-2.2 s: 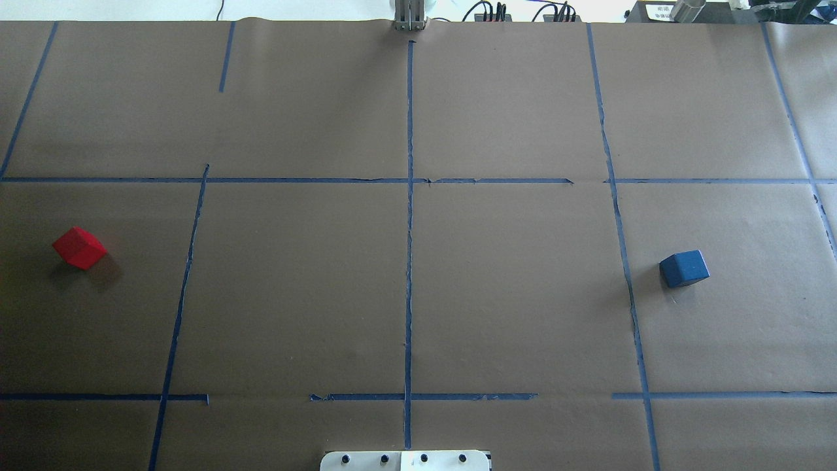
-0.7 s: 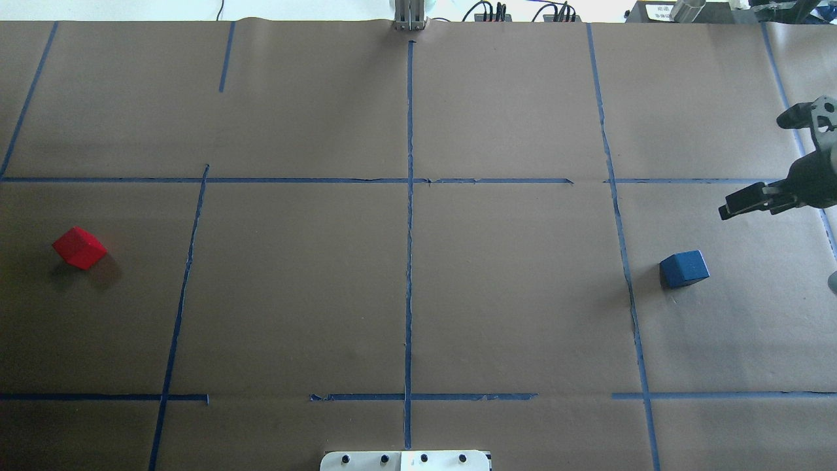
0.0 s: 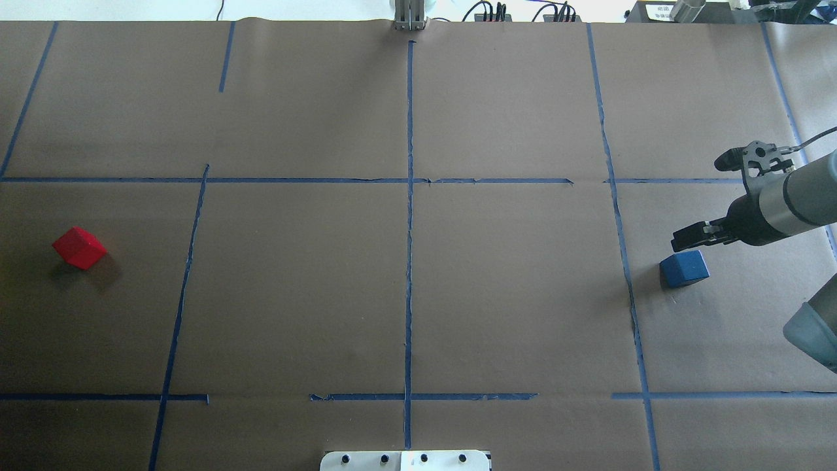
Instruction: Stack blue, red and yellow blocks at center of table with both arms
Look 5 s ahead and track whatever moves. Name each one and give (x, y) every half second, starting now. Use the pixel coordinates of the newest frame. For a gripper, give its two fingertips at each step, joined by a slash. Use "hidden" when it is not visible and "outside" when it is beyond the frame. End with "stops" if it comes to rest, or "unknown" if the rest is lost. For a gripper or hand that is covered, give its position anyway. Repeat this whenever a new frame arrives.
blue block: (684, 270) (684, 270) (685, 270) (664, 258) (589, 223) (488, 214) (413, 227) (404, 234) stops
robot's right gripper: (668, 255)/(712, 248) (663, 272)/(707, 264) (665, 277)/(695, 271) (651, 268)/(676, 263) (568, 229)/(595, 225) (457, 218)/(485, 217) (391, 231)/(419, 231) (385, 240)/(414, 240) (378, 235)/(419, 235) (406, 172)/(455, 175) (538, 139)/(587, 135)

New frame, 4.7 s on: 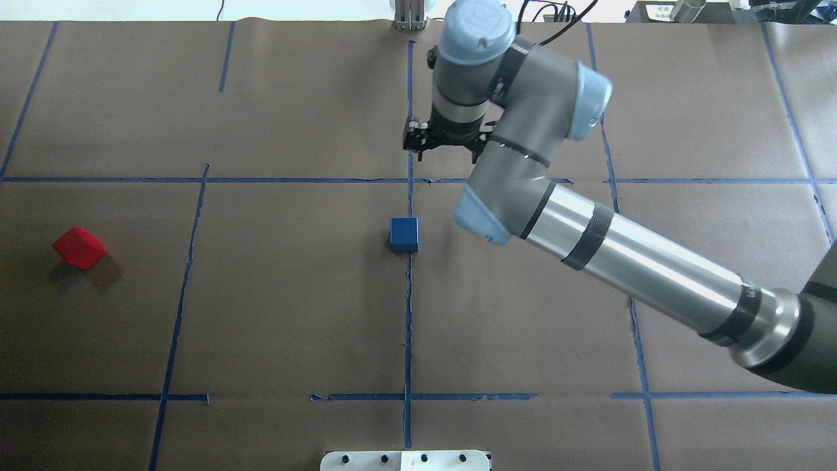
red block: (80, 249) (80, 249) (80, 249) (80, 249) (80, 249) (80, 249) (80, 249) (80, 249) (81, 248) (108, 232) (151, 208)
robot's left gripper: outside outside outside outside outside (1, 202)/(32, 231) (38, 226)/(70, 252) (49, 236)/(80, 262) (68, 239)/(95, 262) (80, 241)/(98, 255) (121, 212)/(142, 223)
robot's right gripper: (448, 153)/(497, 154) (595, 135)/(643, 128) (736, 153)/(782, 138) outside outside outside stops

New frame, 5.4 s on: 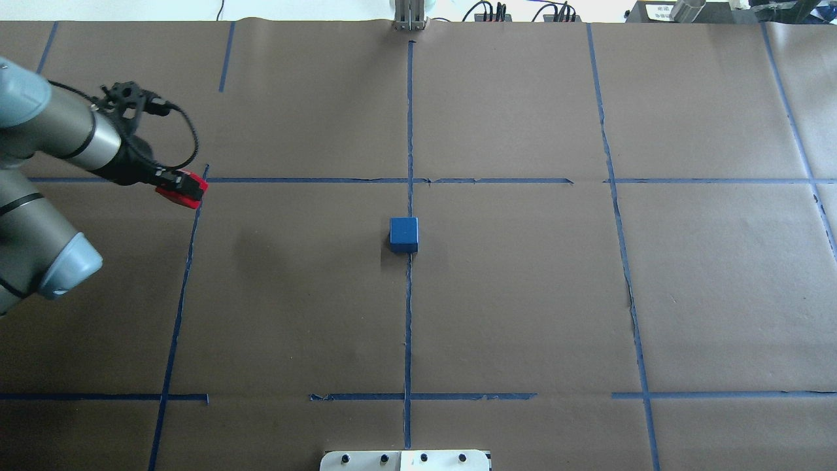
red block: (182, 190) (340, 215) (400, 226) stops
robot's left gripper: (199, 190)/(223, 197) (335, 217)/(365, 220) (389, 229)/(419, 230) (389, 232)/(418, 233) (388, 232)/(418, 233) (390, 232)/(419, 232) (389, 232)/(420, 231) (382, 222)/(429, 222) (307, 193)/(358, 199) (115, 190)/(162, 210) outside

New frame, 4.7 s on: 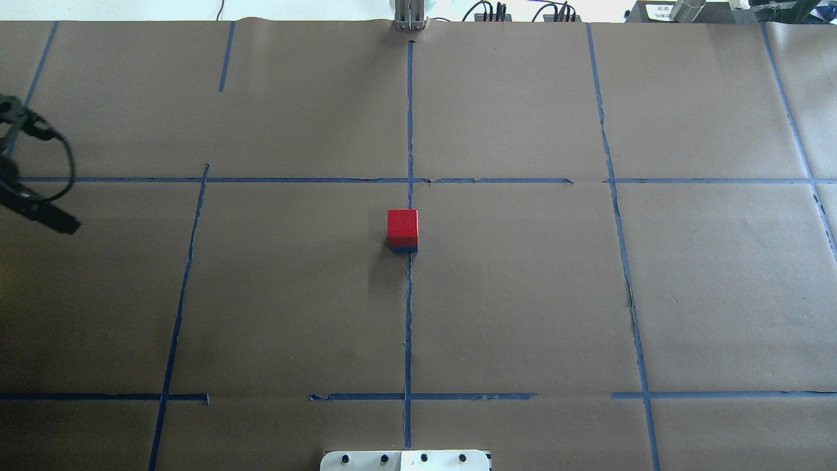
yellow block: hidden hidden hidden hidden hidden hidden hidden (12, 232) (164, 178) (262, 192) (356, 209)
robot's left gripper: (38, 202)/(83, 227) outside outside outside outside outside outside outside/(19, 241) (142, 169)/(173, 174) (328, 194)/(361, 193) (379, 215)/(411, 214)

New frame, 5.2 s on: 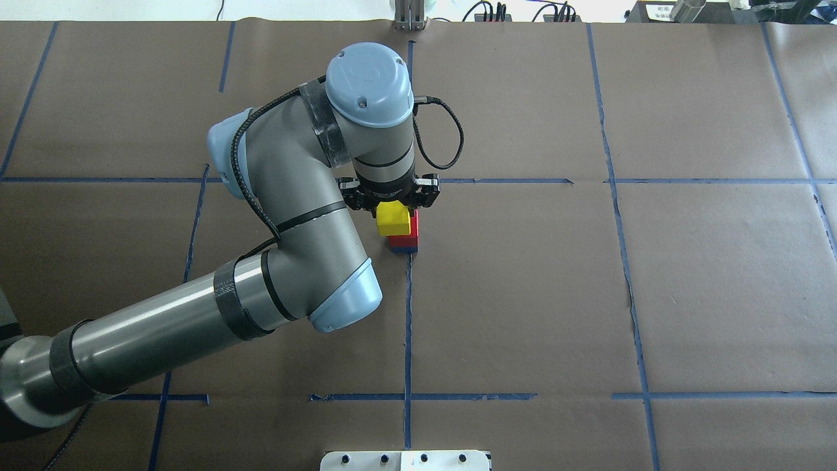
robot's left gripper: (383, 218)/(414, 217) (390, 217)/(422, 214) (389, 216)/(420, 214) (387, 216)/(418, 214) (382, 213)/(423, 211) (362, 188)/(418, 184) (249, 162)/(306, 168) (63, 141)/(115, 159) outside outside outside

